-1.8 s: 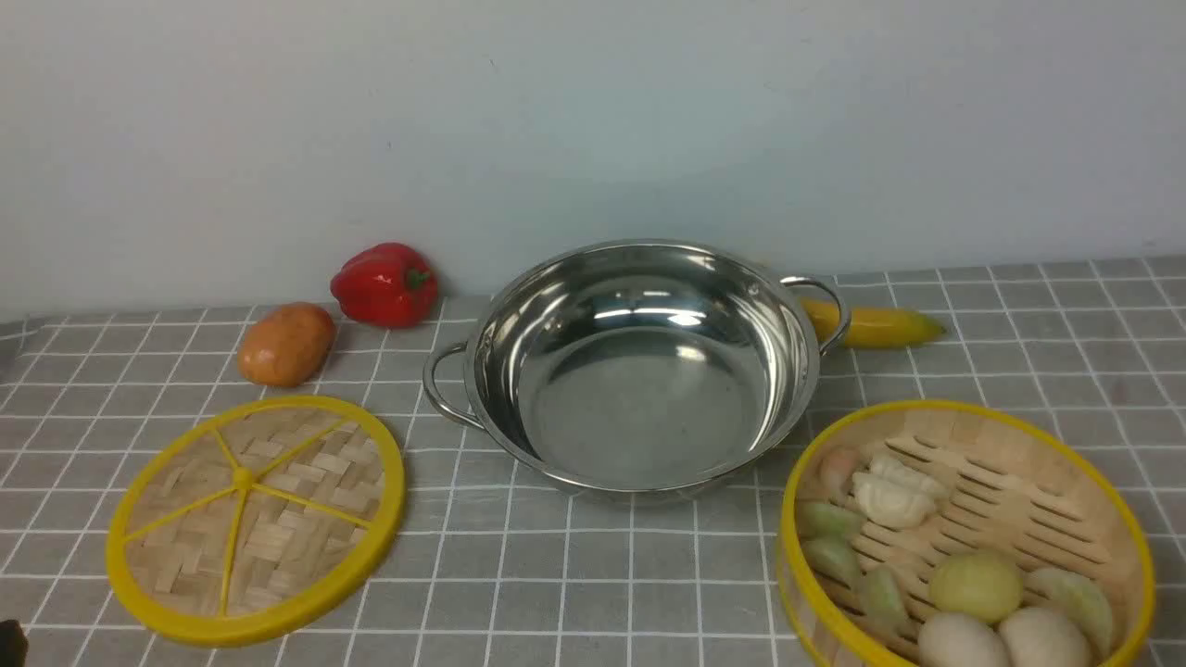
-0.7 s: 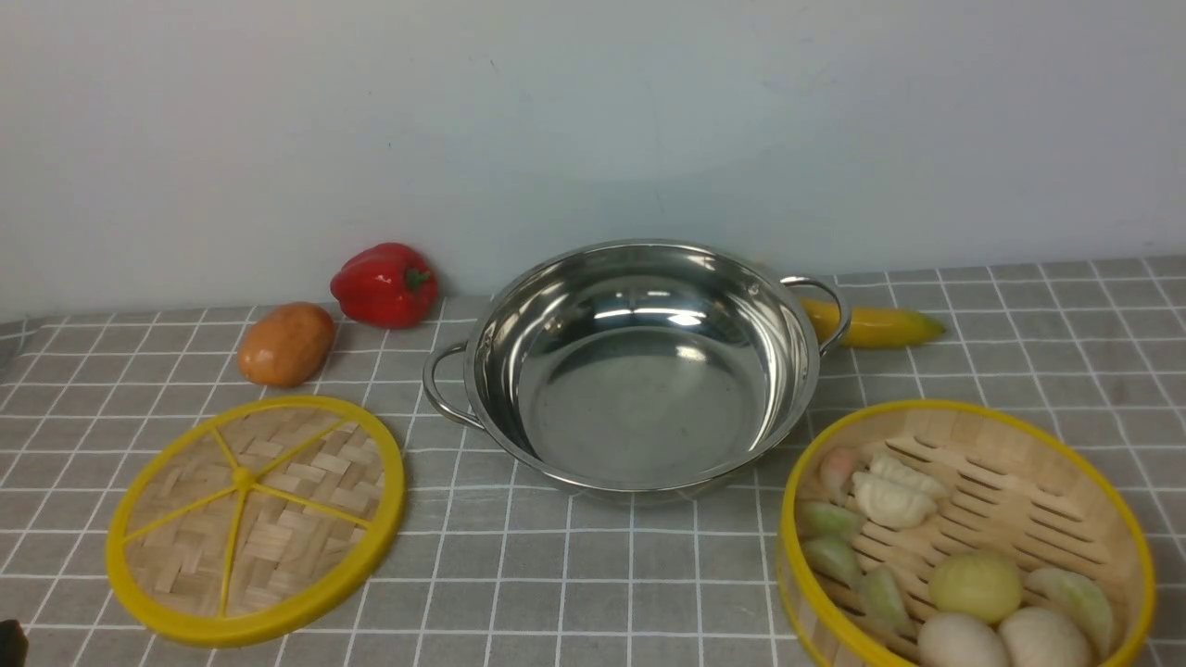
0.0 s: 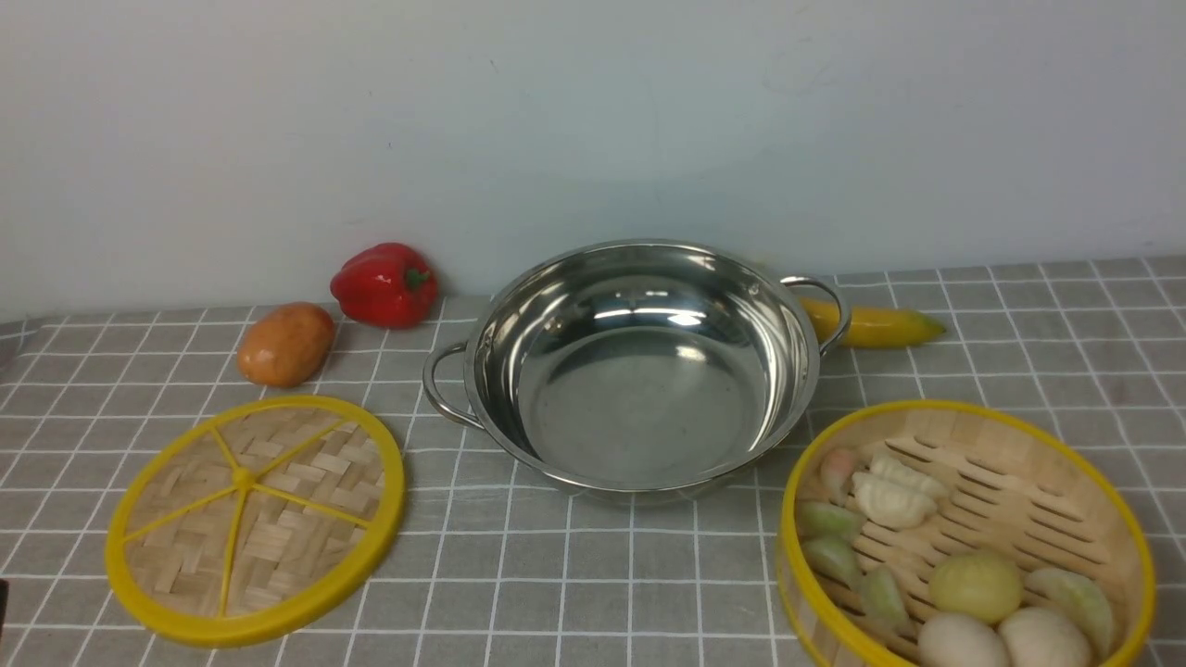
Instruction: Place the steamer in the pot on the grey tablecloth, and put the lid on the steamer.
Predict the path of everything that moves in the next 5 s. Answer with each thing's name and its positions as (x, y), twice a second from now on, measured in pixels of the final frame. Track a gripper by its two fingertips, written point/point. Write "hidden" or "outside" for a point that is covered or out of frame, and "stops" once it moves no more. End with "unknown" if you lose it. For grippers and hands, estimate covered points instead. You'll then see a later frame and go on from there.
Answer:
yellow-rimmed bamboo steamer with buns and dumplings: (966, 552) (966, 552) (966, 552) (966, 552) (966, 552) (966, 552) (974, 554) (885, 469) (771, 363) (670, 320) (649, 342)
robot's left gripper: outside outside outside/(4, 496) (110, 595)/(160, 590) (143, 587)/(189, 585) (144, 580)/(190, 578) (147, 572)/(192, 570) (148, 572)/(193, 570) (153, 570)/(198, 568) stops
robot's right gripper: outside outside outside (1184, 468)/outside (1142, 495)/(1181, 500) (1098, 525)/(1135, 526) (1122, 538)/(1136, 538) outside (1070, 234)/(1086, 233) (784, 262)/(797, 261) (774, 320)/(787, 319)

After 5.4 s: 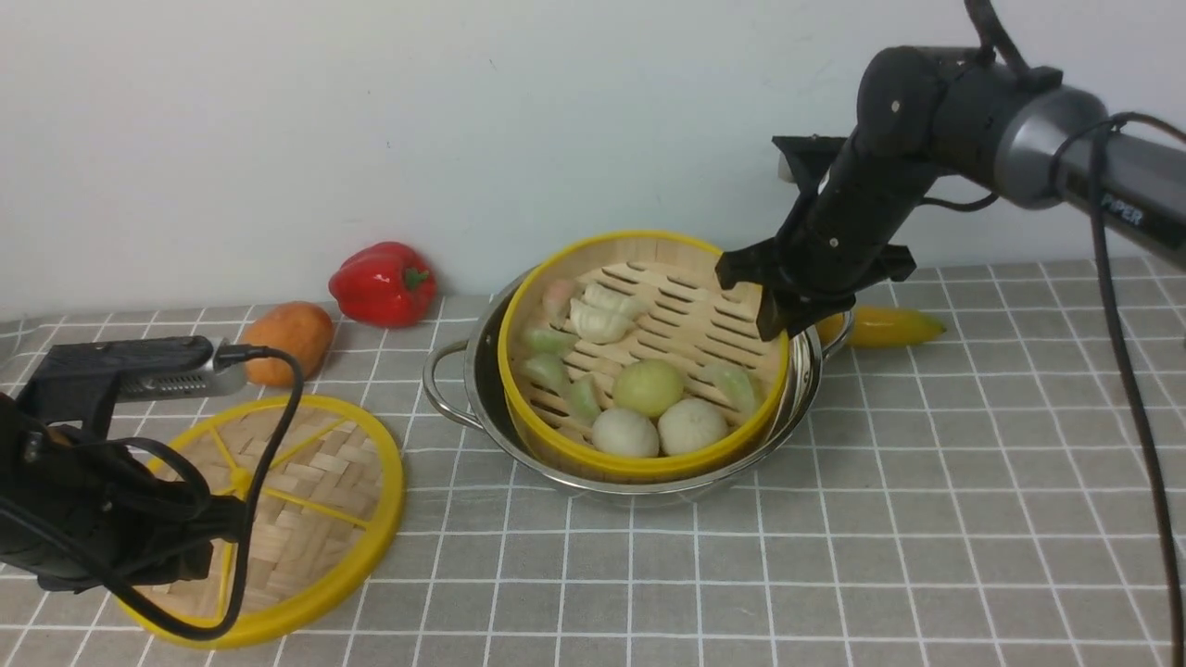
yellow-rimmed woven bamboo lid: (256, 521) (256, 521) (256, 521) (256, 521) (256, 521) (239, 452) (372, 335) (622, 325) (642, 346) stops
robot's left gripper: (158, 561)/(203, 559) (176, 515)/(219, 513) (199, 470)/(239, 467) (234, 454)/(270, 452) (213, 471)/(250, 471) (226, 472)/(245, 472) (371, 238)/(390, 243) (606, 273)/(623, 279) (624, 307)/(640, 313) stops
robot's right gripper: (764, 330)/(777, 329) (742, 332)/(797, 331) (754, 111)/(823, 110) outside outside stops

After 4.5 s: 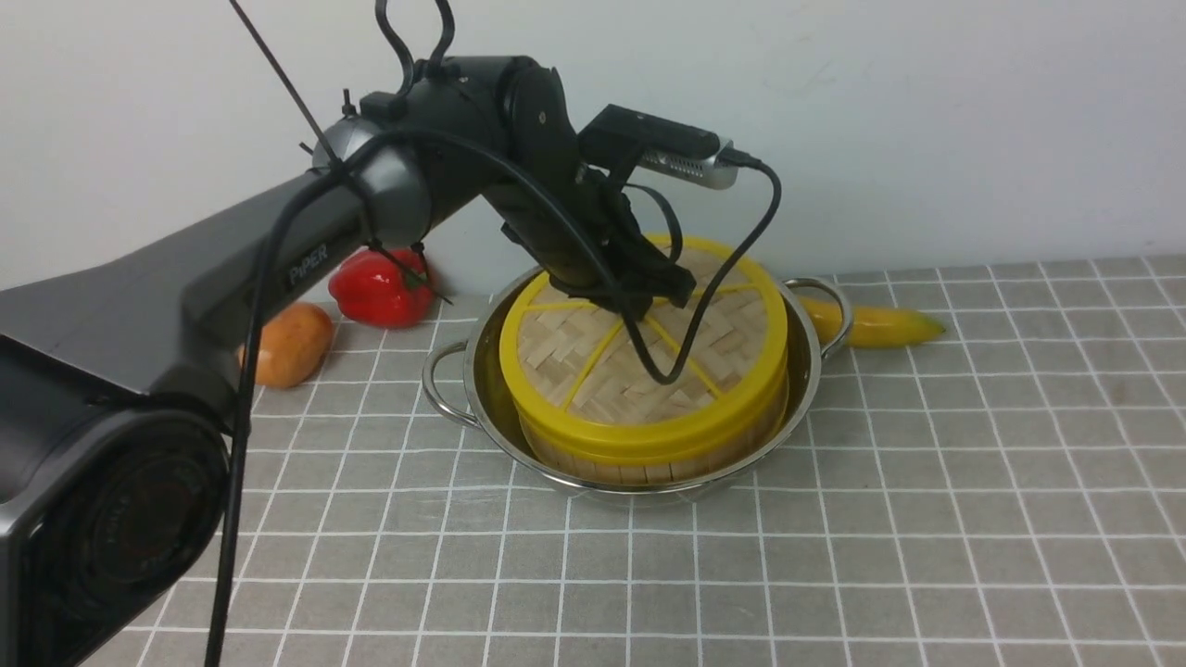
robot's left gripper: (628, 301)/(643, 308) (631, 304)/(646, 310) (599, 181)/(677, 213) outside (340, 260)/(340, 260) (233, 448)/(234, 448) (170, 422)/(176, 425) outside outside/(10, 657) outside/(11, 653) outside/(14, 652)

